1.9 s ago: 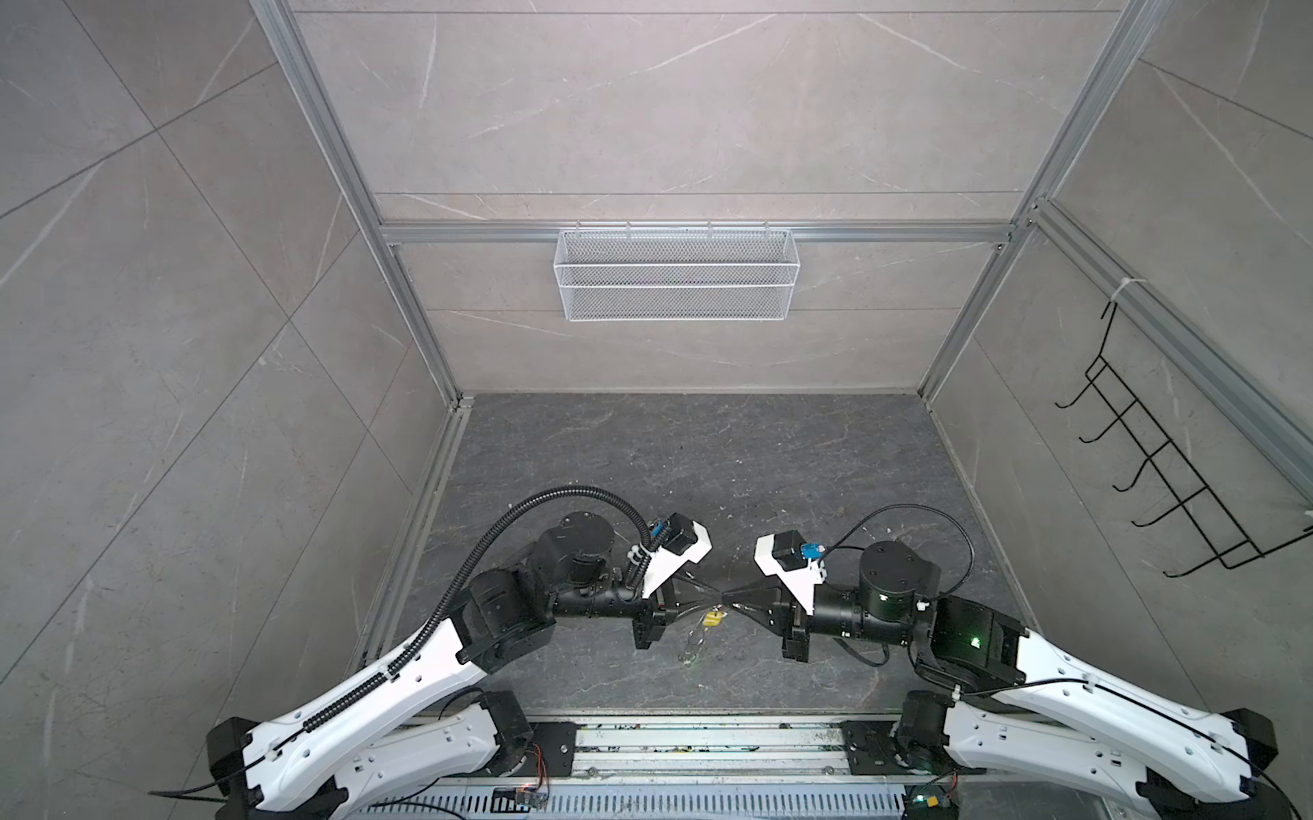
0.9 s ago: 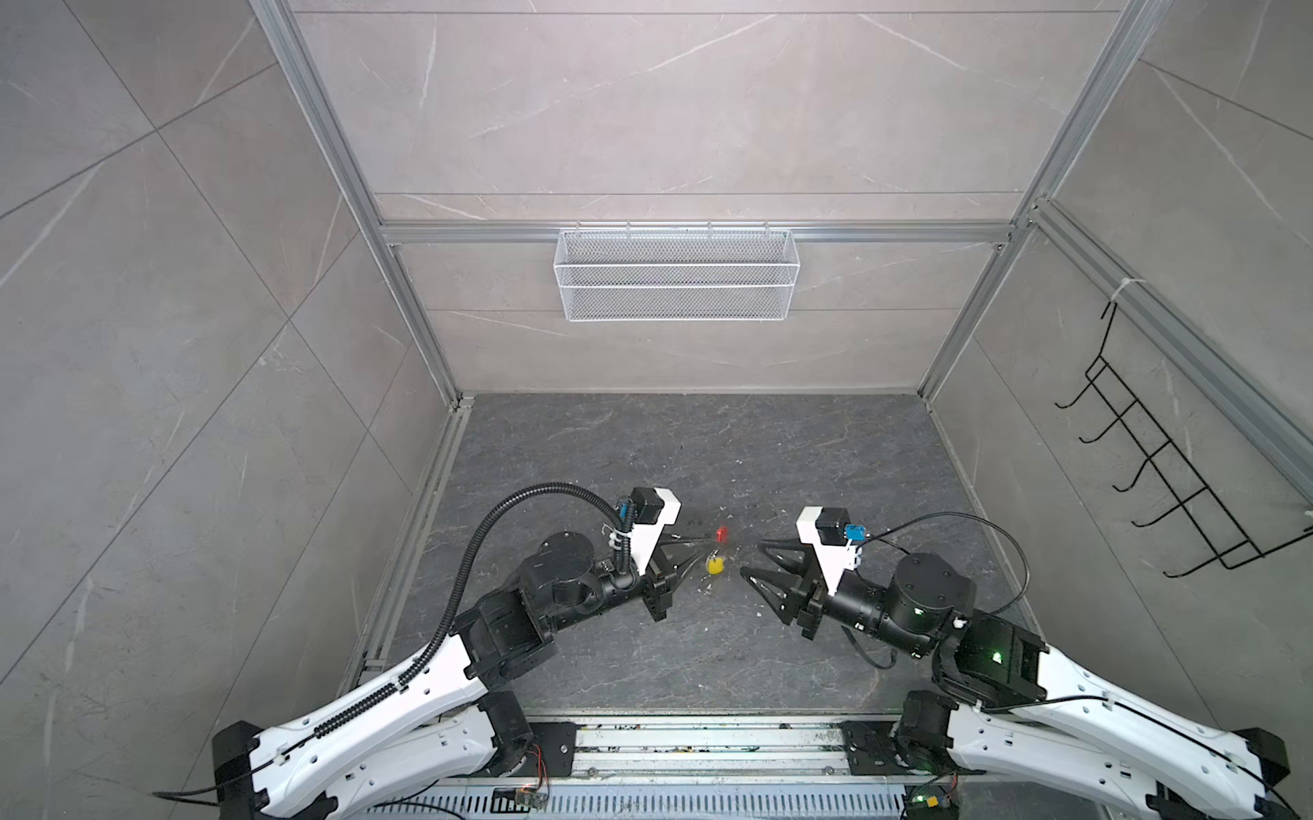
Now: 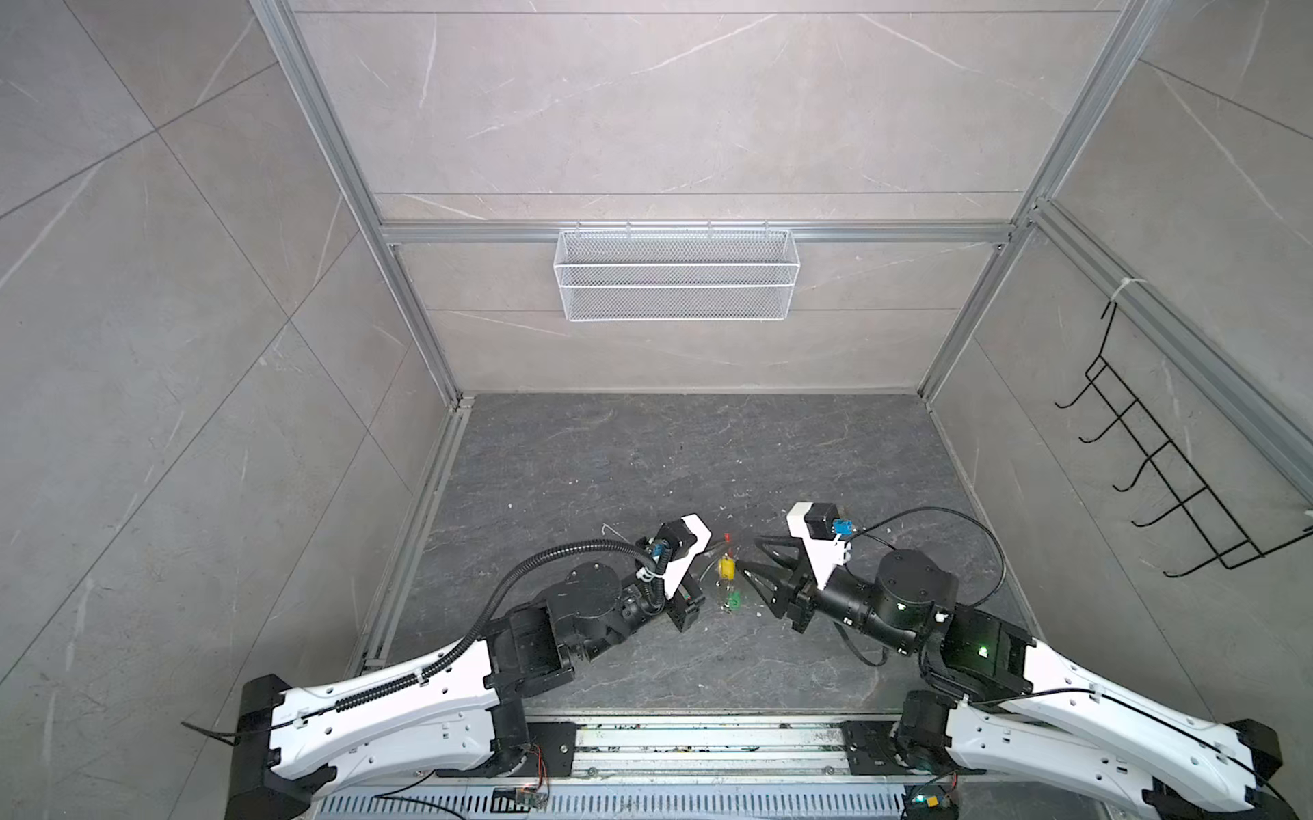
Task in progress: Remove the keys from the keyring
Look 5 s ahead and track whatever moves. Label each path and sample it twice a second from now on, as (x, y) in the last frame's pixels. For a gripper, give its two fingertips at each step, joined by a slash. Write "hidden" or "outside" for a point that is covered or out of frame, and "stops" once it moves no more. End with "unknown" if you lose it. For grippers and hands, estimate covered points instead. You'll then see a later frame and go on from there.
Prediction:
metal keyring holder: (724, 574) (712, 558) (714, 575) (716, 593) (718, 611) (695, 625) (702, 629) (724, 619) (713, 638) (702, 656) (721, 653)
yellow-capped key: (726, 566) (722, 551) (721, 572) (721, 592) (720, 613) (720, 615) (720, 619) (714, 607) (718, 626) (722, 646) (724, 642)
green-capped key: (732, 601) (710, 572) (711, 590) (711, 607) (712, 625) (677, 650) (710, 664) (736, 629) (704, 654) (671, 679) (729, 664)
red-capped key: (728, 539) (718, 523) (724, 541) (729, 558) (734, 576) (726, 605) (730, 613) (716, 576) (717, 604) (718, 631) (733, 636)
robot's left gripper: (725, 544)/(726, 544) (723, 533)/(724, 533) (728, 537)/(729, 538) (714, 580)/(715, 580) (720, 592)/(720, 592) (721, 595)/(721, 596) (718, 587)/(724, 603) (694, 591)/(703, 614) (702, 601)/(710, 620) (708, 610)/(713, 625) (717, 628)/(717, 629)
robot's right gripper: (737, 563)/(753, 541) (739, 565)/(756, 544) (736, 569)/(752, 547) (743, 589)/(750, 564) (727, 601)/(729, 581) (721, 601)/(722, 594) (723, 598)/(723, 597) (722, 591)/(722, 590) (727, 608)/(727, 608) (725, 624)/(725, 623) (726, 627)/(726, 627)

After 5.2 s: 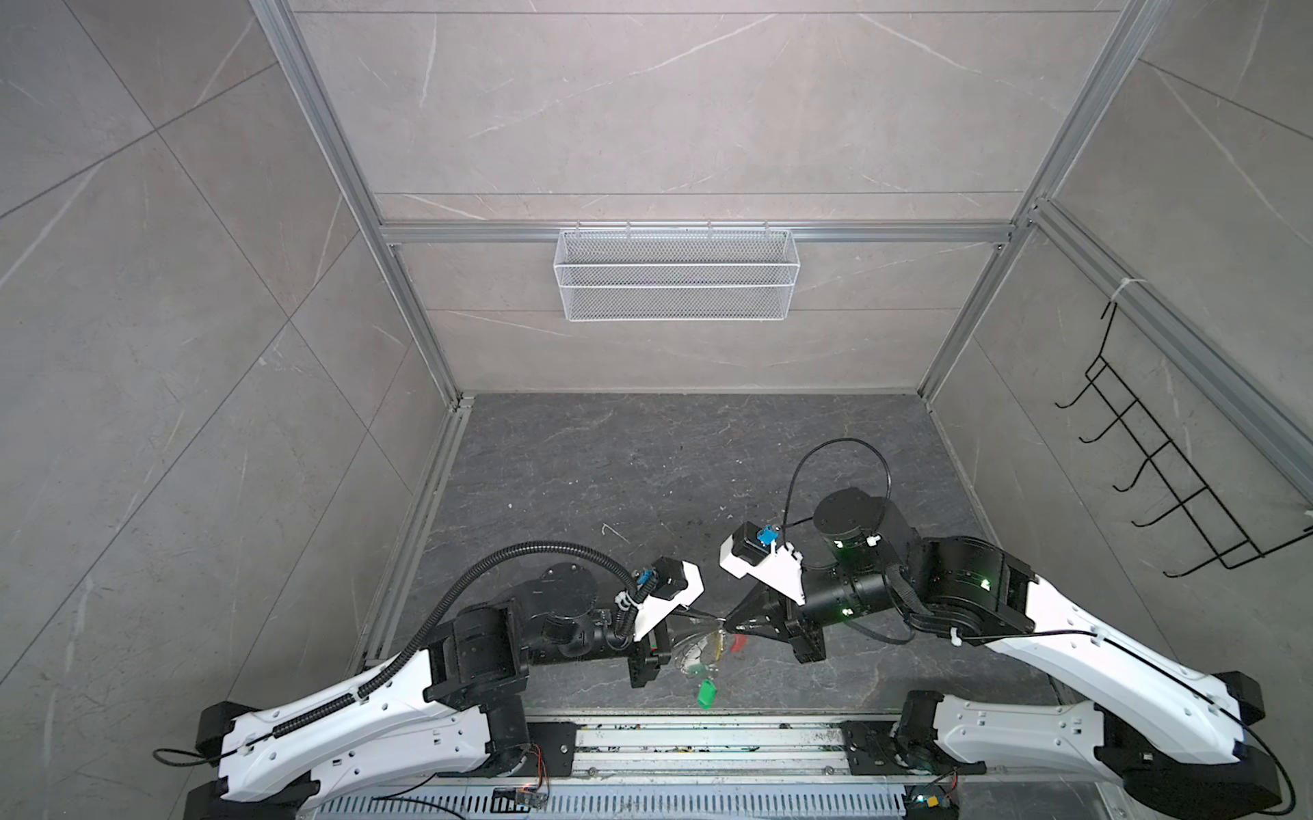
metal keyring holder: (700, 650) (722, 607) (722, 581) (710, 568) (703, 573) (718, 584) (721, 603) (717, 618) (731, 615) (723, 623) (723, 645)
yellow-capped key: (718, 644) (716, 598) (717, 572) (718, 560) (720, 566) (724, 576) (717, 591) (714, 601) (722, 608) (731, 612) (734, 630)
green-capped key: (706, 693) (721, 633) (728, 611) (713, 595) (694, 587) (712, 594) (711, 608) (698, 645) (725, 628) (727, 639) (715, 671)
red-capped key: (739, 642) (720, 585) (715, 556) (706, 544) (701, 545) (720, 545) (711, 560) (706, 573) (712, 573) (727, 598) (733, 618)
robot's left gripper: (717, 626)/(717, 627) (716, 584)/(716, 585) (712, 550)/(713, 551) (715, 544)/(715, 544) (719, 551)/(720, 551) (722, 561)/(722, 562) (713, 578)/(714, 578) (717, 585)/(717, 585) (714, 578)/(722, 596) (703, 589)/(711, 610) (721, 610)/(726, 627)
robot's right gripper: (726, 626)/(726, 625) (751, 596)/(760, 567) (744, 571)/(757, 550) (743, 563)/(758, 542) (734, 560)/(746, 536) (733, 559)/(742, 534) (728, 592)/(731, 569) (722, 589)/(724, 579) (725, 585)/(725, 584) (736, 591)/(736, 591) (741, 609)/(741, 609)

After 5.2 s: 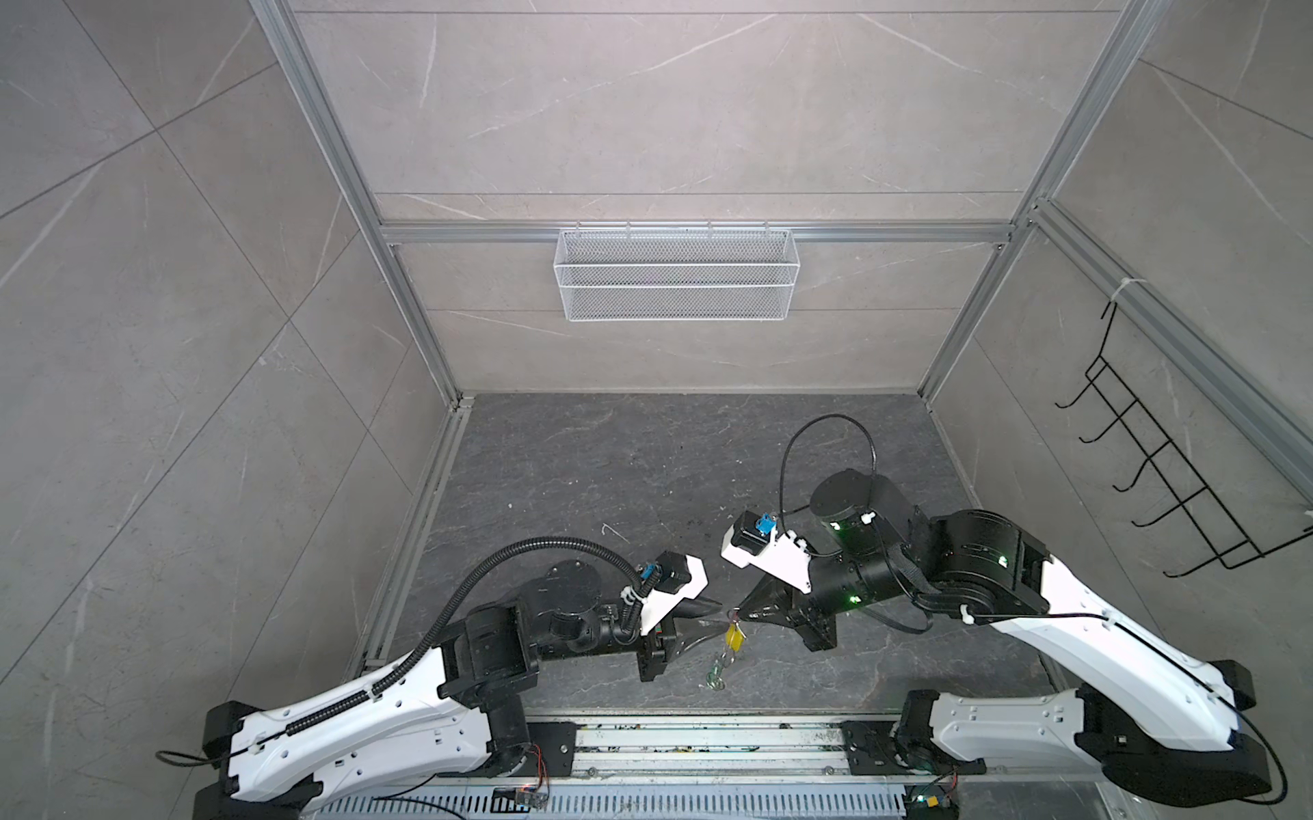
metal keyring holder: (724, 654) (738, 650) (732, 654) (728, 643) (722, 609) (716, 575) (710, 578) (703, 599) (704, 601) (698, 606) (716, 614)
yellow-capped key: (734, 638) (734, 639) (731, 640) (729, 626) (720, 597) (710, 567) (706, 568) (704, 582) (710, 590) stops
green-capped key: (710, 683) (729, 661) (711, 674) (717, 662) (708, 629) (700, 597) (695, 595) (697, 609) (700, 619) (689, 622) (715, 629)
red-capped key: (734, 623) (731, 617) (735, 627) (729, 604) (718, 578) (707, 552) (702, 551) (700, 559) (712, 566) stops
robot's left gripper: (722, 610)/(727, 627) (728, 613)/(732, 626) (733, 619)/(734, 627) (731, 618)/(731, 619) (714, 569)/(715, 569) (703, 545)/(703, 546) (701, 549)/(702, 549) (701, 571)/(701, 572) (707, 577)/(708, 578) stops
robot's right gripper: (741, 614)/(741, 613) (740, 619)/(740, 618) (738, 618)/(738, 618) (738, 616)/(738, 613) (751, 588)/(764, 560) (734, 576)/(749, 555) (744, 567)/(760, 548) (732, 583)/(746, 559) (711, 603)/(723, 576) (705, 600)/(713, 580) (707, 595)/(707, 594)

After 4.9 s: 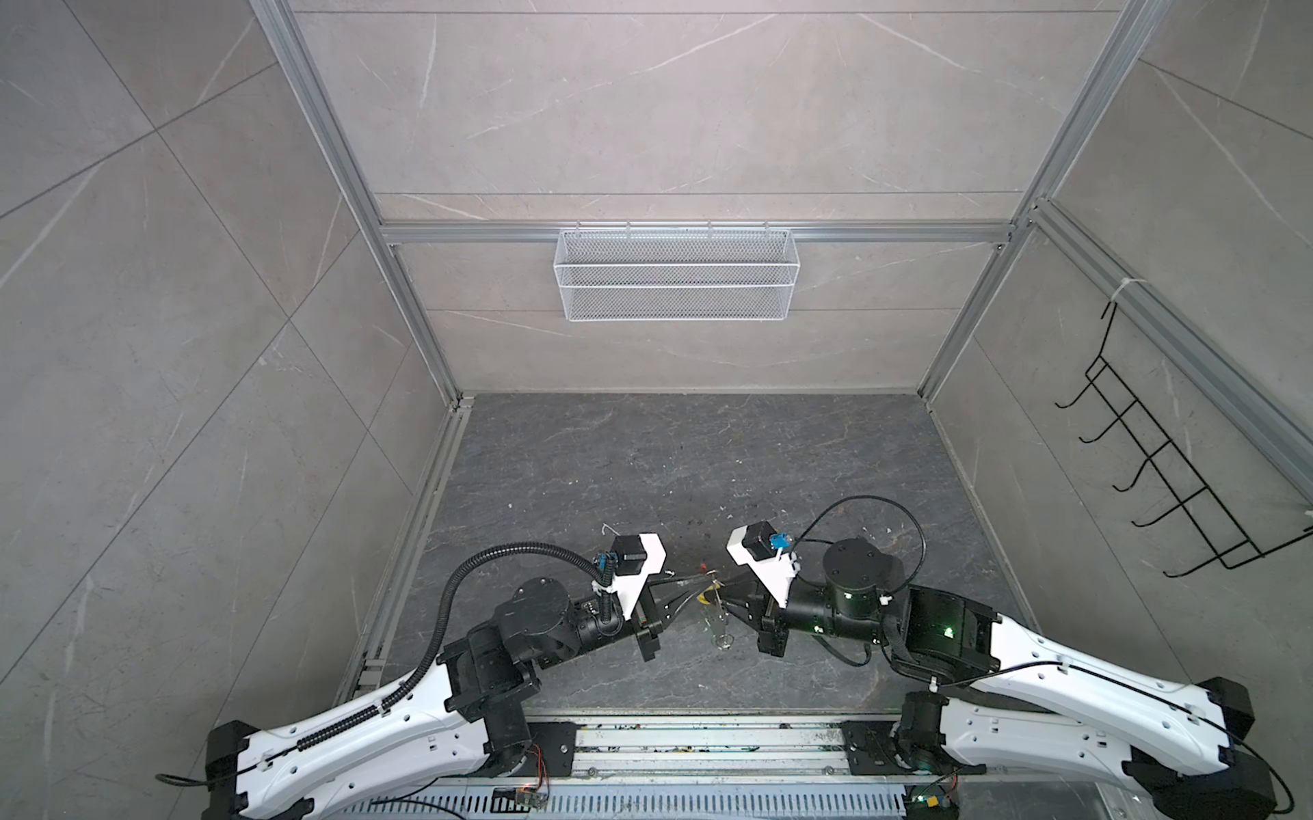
metal keyring holder: (716, 613) (718, 619) (719, 622) (723, 617) (716, 615) (716, 618) (724, 627) (729, 641) (736, 646) (739, 652) (725, 658)
yellow-capped key: (710, 594) (715, 592) (719, 589) (723, 588) (725, 584) (727, 581) (730, 582) (735, 594) (735, 602) (731, 610) (720, 613)
green-capped key: (716, 627) (705, 642) (703, 644) (699, 630) (697, 626) (694, 628) (712, 652) (715, 658) (717, 658) (717, 669) (710, 679)
red-capped key: (706, 570) (701, 578) (703, 587) (708, 590) (709, 590) (700, 587) (716, 594) (726, 607) (732, 615) (734, 624) (730, 628)
robot's left gripper: (710, 580)/(711, 581) (713, 595)/(714, 595) (708, 598)/(708, 599) (708, 602)/(708, 602) (712, 600)/(712, 601) (712, 599)/(712, 600) (719, 606)/(719, 606) (721, 618)/(721, 619) (732, 626)/(732, 627) (731, 630)/(731, 630) (721, 633)/(721, 634)
robot's right gripper: (707, 594)/(707, 593) (713, 601)/(713, 600) (718, 596)/(718, 595) (722, 594)/(722, 593) (728, 585)/(728, 584) (729, 582)/(730, 581) (733, 583)/(734, 582) (735, 595)/(735, 594) (738, 605)/(739, 603) (730, 614)/(732, 599) (714, 620)/(717, 597)

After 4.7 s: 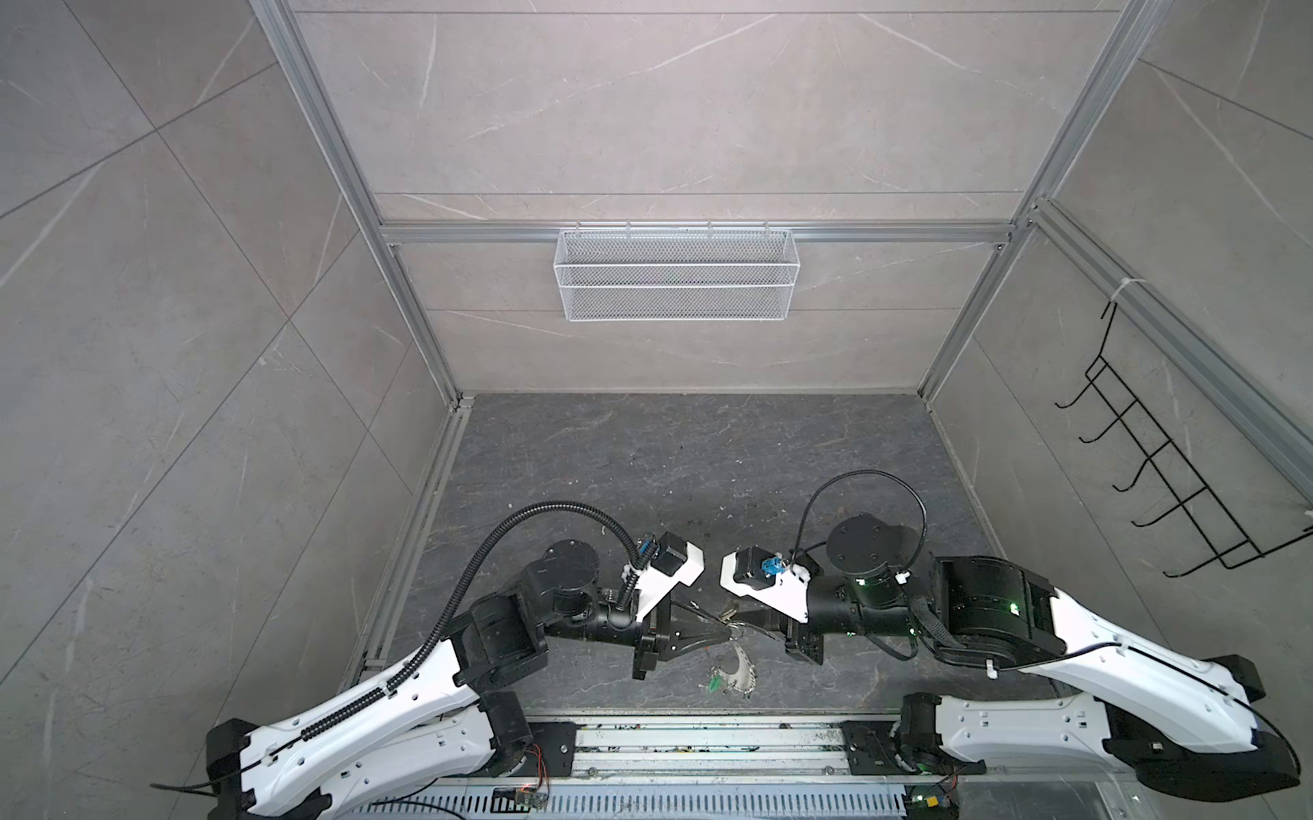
metal keyring holder: (736, 658) (718, 658) (711, 654) (708, 660) hidden (687, 615) stops
yellow-capped key: (728, 615) (714, 611) (709, 602) (697, 617) hidden (708, 580) (706, 582) (704, 581) (700, 581) stops
green-capped key: (716, 683) (706, 676) (726, 660) (716, 685) hidden (683, 627) (698, 642) (691, 638) (696, 651) (689, 639) (690, 632)
red-capped key: (734, 629) (726, 627) (726, 627) (732, 642) hidden (702, 592) (705, 596) (702, 596) (700, 597) (699, 587) (701, 583)
robot's left gripper: (729, 633)/(729, 634) (720, 628)/(720, 628) (721, 620)/(721, 621) (719, 617)/(719, 617) (703, 593)/(704, 594) (693, 590)/(693, 590) stops
robot's right gripper: (725, 619)/(728, 597) (712, 615)/(715, 591) (702, 607)/(708, 575) (683, 605)/(691, 568) (673, 610)/(682, 570) (714, 588)/(724, 560) (716, 589)/(721, 565) (712, 602)/(716, 574) (709, 617)/(711, 606) (701, 594)/(703, 585) (709, 593)/(714, 572)

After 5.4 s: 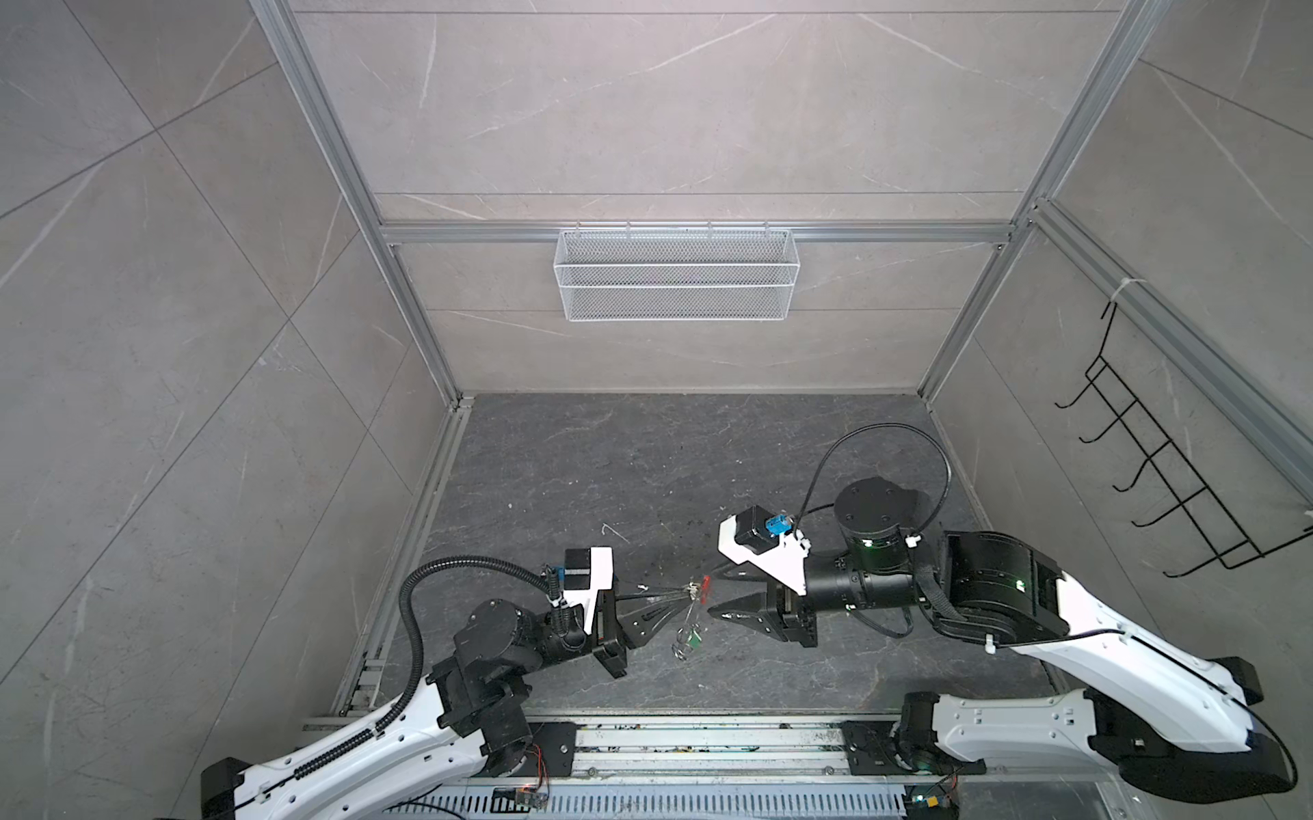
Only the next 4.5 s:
metal keyring holder: (685, 623) (685, 629) (685, 621) (695, 623) (708, 616) (713, 630) (716, 639) (714, 649) stops
yellow-capped key: (693, 590) (693, 590) (693, 588) (704, 586) (716, 584) hidden hidden hidden hidden (722, 623)
green-capped key: (695, 635) (695, 660) (691, 629) (701, 651) (714, 631) (720, 643) (728, 659) (734, 672) (711, 657) (731, 662)
red-capped key: (704, 584) (702, 594) (700, 597) (709, 603) (724, 601) (736, 620) (744, 631) (735, 633) stops
robot's left gripper: (691, 594)/(692, 595) (691, 594)/(692, 595) (692, 595)/(692, 595) (693, 587)/(694, 595) (671, 565)/(686, 590) (697, 572)/(715, 596) (694, 582)/(712, 605) (704, 604)/(717, 632) (715, 615)/(723, 637) (715, 620)/(718, 626)
robot's right gripper: (710, 611)/(713, 576) (698, 607)/(700, 584) (697, 601)/(697, 593) (699, 592)/(699, 592) (727, 597)/(727, 597) (727, 614)/(727, 614) stops

